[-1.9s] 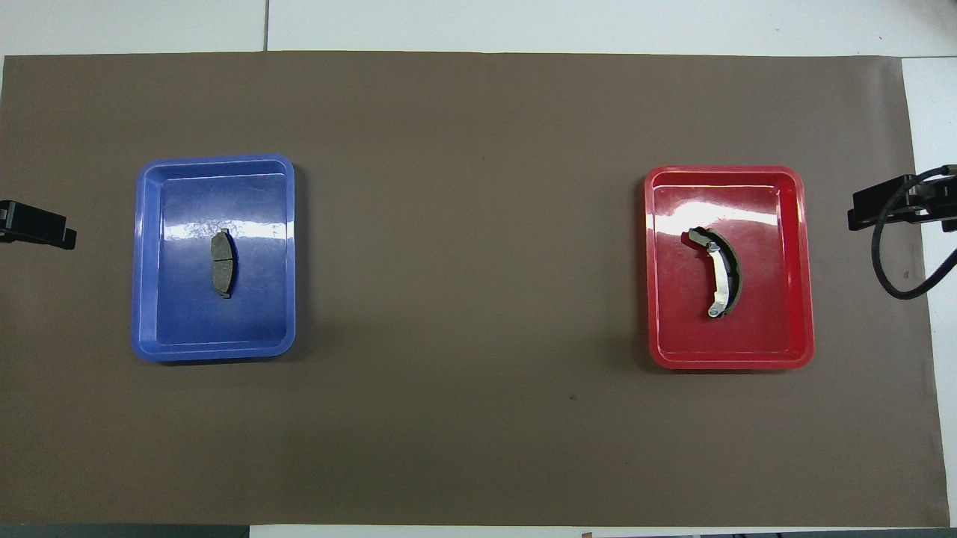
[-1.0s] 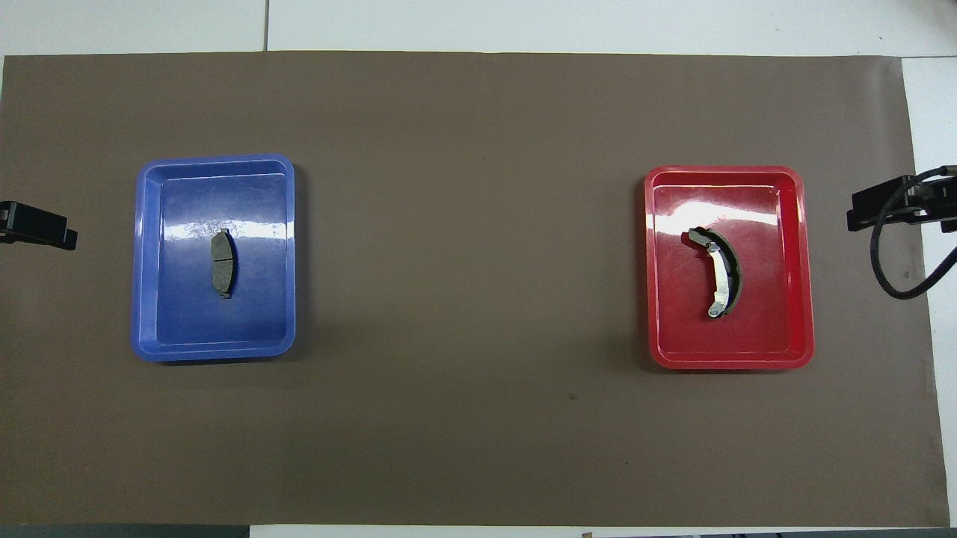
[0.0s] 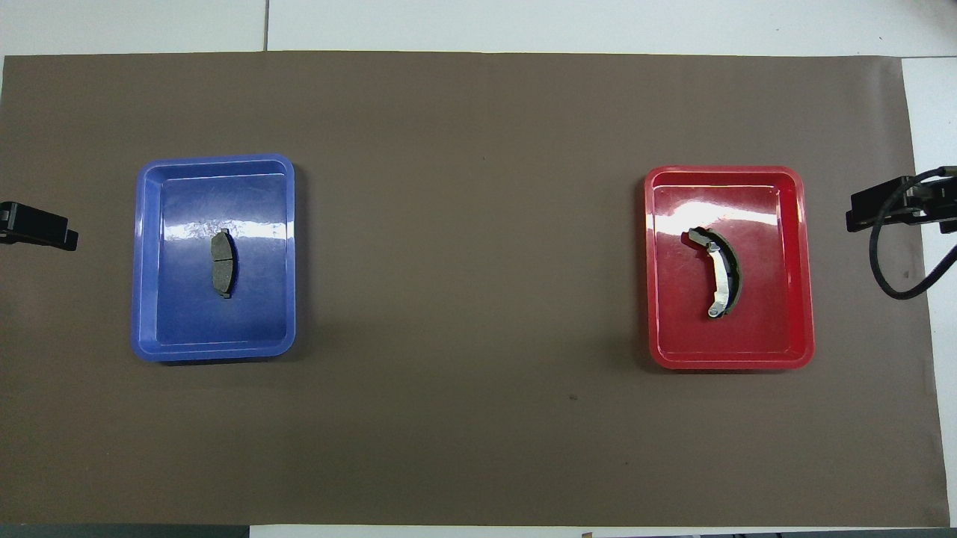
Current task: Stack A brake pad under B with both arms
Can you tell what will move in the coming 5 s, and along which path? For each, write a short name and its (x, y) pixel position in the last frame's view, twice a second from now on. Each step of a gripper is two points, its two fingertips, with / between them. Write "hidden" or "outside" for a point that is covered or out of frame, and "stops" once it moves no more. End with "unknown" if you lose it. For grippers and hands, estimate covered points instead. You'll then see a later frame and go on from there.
small dark grey brake pad: (223, 263) (223, 263) (223, 263) (223, 263) (222, 263) (231, 245) (330, 233) hidden hidden (447, 257) (447, 257)
robot's left gripper: (66, 240)/outside (71, 230)/outside (131, 223)/(61, 218) (213, 249)/(157, 246) (239, 265)/(191, 262) (226, 250)/(206, 250) (352, 228)/(330, 229) (451, 257)/(430, 258) (473, 248)/(425, 250) (361, 213)/(302, 218) (196, 217)/(128, 218)
robot's right gripper: (943, 222)/(855, 221) (943, 222)/(855, 221) (943, 222)/(855, 221) (943, 222)/(855, 222) (943, 222)/(854, 222) (943, 222)/(854, 222) (916, 222)/(833, 221) (812, 247)/(750, 250) (754, 249)/(701, 256) (748, 263)/(698, 271) (745, 268)/(699, 275)

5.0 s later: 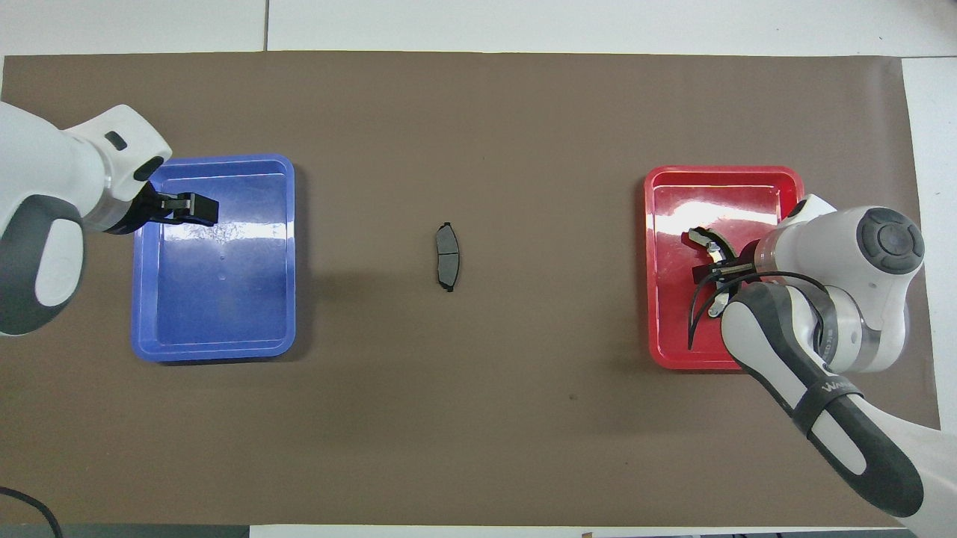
curved silver and black brake shoe: (719, 271) (714, 271) (682, 244) (563, 245) (480, 250) hidden (453, 259) (450, 254) (447, 251) hidden hidden
robot's left gripper: (206, 216)/(139, 216) (114, 227)/(37, 229) (68, 242)/outside (59, 250)/outside (59, 250)/outside (60, 251)/outside (61, 252)/outside stops
robot's right gripper: (746, 268)/(700, 275) (729, 275)/(707, 278) (700, 249)/(675, 250) (580, 253)/(554, 254) (499, 256)/(474, 257) (478, 268)/(454, 269) (474, 263)/(450, 264) stops

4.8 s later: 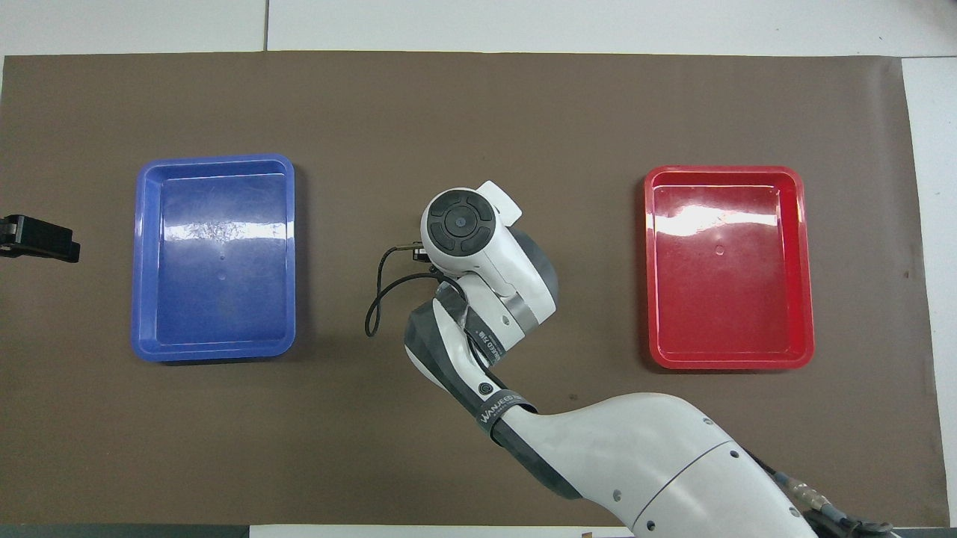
robot's right gripper: (471, 256)/(448, 257) (483, 257)/(441, 256) (529, 221)/(474, 214) (705, 165)/(639, 154) (869, 188)/(788, 176) (933, 239)/(843, 230) (918, 242)/(832, 235) stops

